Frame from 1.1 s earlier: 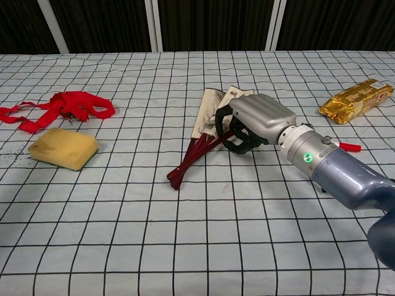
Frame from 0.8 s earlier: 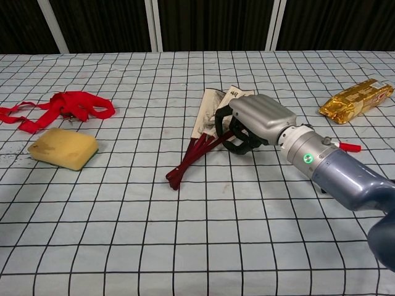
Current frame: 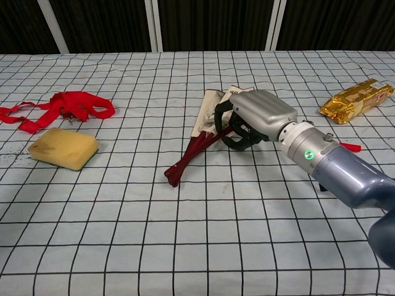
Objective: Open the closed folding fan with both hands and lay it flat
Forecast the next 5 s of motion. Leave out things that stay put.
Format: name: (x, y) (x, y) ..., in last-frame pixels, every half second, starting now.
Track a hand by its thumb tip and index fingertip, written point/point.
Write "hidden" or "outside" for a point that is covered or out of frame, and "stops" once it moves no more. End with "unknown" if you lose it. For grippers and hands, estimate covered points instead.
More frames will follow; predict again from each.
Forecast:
paper folding fan with dark red ribs: (214, 123) (207, 102) (210, 70) (213, 52) (210, 39) (201, 27) (190, 23) (185, 20) (183, 15) (188, 16) (197, 21)
left robot hand: outside outside (30, 64)/(28, 7) (64, 68)/(71, 12) (91, 74)/(102, 18) (120, 77)/(127, 28) (148, 80)/(148, 36) (165, 73)/(158, 38) (166, 60)/(157, 37) (146, 47)/(138, 30) (119, 32)/(111, 17)
right robot hand: (223, 138)/(220, 131) (220, 102)/(218, 96) (218, 60)/(215, 54) (215, 25)/(211, 18) outside outside outside outside outside outside outside

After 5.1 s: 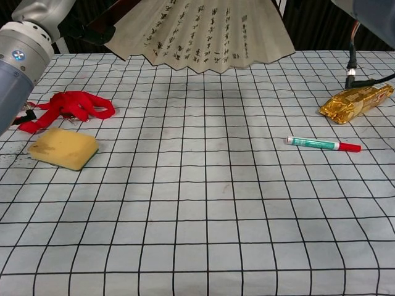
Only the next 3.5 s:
paper folding fan with dark red ribs: (199, 22) (226, 30) (238, 36) (243, 43) (236, 59) (211, 94) (193, 112) (195, 126)
left robot hand: (114, 29)/(106, 15) (107, 23)/(99, 11) (112, 24)/(103, 11) (118, 28)/(109, 15) (113, 42)/(111, 26) (101, 56)/(106, 42) (74, 98)/(75, 77) (33, 118)/(47, 71)
right robot hand: outside (313, 0)/(315, 0) (318, 8)/(318, 2) (324, 21)/(322, 9) (327, 48)/(330, 36) (324, 92)/(348, 81) (341, 113)/(363, 101) (351, 128)/(373, 115)

